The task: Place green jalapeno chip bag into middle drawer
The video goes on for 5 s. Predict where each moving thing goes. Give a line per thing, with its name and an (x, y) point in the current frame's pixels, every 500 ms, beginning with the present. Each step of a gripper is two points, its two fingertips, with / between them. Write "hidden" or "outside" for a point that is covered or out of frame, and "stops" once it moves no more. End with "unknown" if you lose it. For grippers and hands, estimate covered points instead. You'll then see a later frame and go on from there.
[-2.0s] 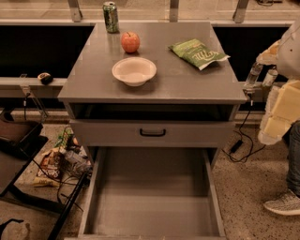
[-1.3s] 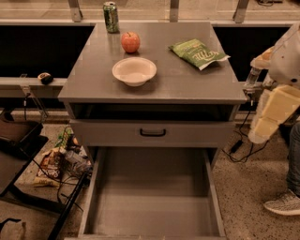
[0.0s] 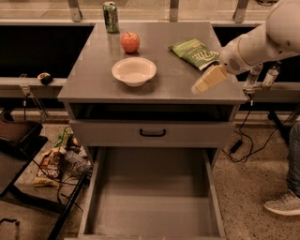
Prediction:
green jalapeno chip bag: (197, 54) (197, 54) (197, 54) (197, 54) (197, 54) (194, 54) (186, 52) (183, 51) (182, 52) (189, 51) (201, 55)
robot gripper with yellow fingers: (194, 91)/(200, 81) (190, 87)/(197, 75) (186, 80)/(193, 68) (182, 72)/(189, 60) (178, 65)/(185, 52) (181, 64)/(188, 51) (183, 62)/(188, 53) (187, 59)/(189, 54) (187, 58)/(189, 53) (195, 51)/(197, 47) (208, 50)/(210, 46)

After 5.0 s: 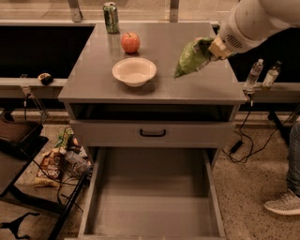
green jalapeno chip bag: (201, 55) (248, 83) (285, 129) (281, 131) (263, 141) (201, 176) (161, 200) (151, 201) (148, 203) (147, 203) (150, 207)
robot gripper with yellow fingers: (208, 50)/(210, 46) (258, 78)/(260, 73) outside outside (274, 140)/(275, 135) (210, 176)/(211, 171) (168, 196)/(169, 192) (156, 197)/(157, 193) (153, 199)/(153, 195) (152, 200)/(152, 194) (147, 204)/(147, 196)

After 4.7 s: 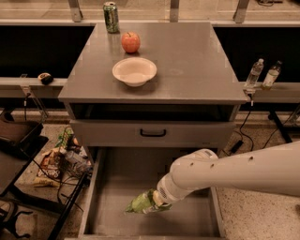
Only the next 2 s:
green jalapeno chip bag: (147, 203) (151, 210) (155, 217) stops
robot gripper with yellow fingers: (152, 201)/(151, 194) (144, 206)/(145, 197) (136, 211)/(139, 199) (139, 206)/(141, 195) (155, 217)/(156, 203)

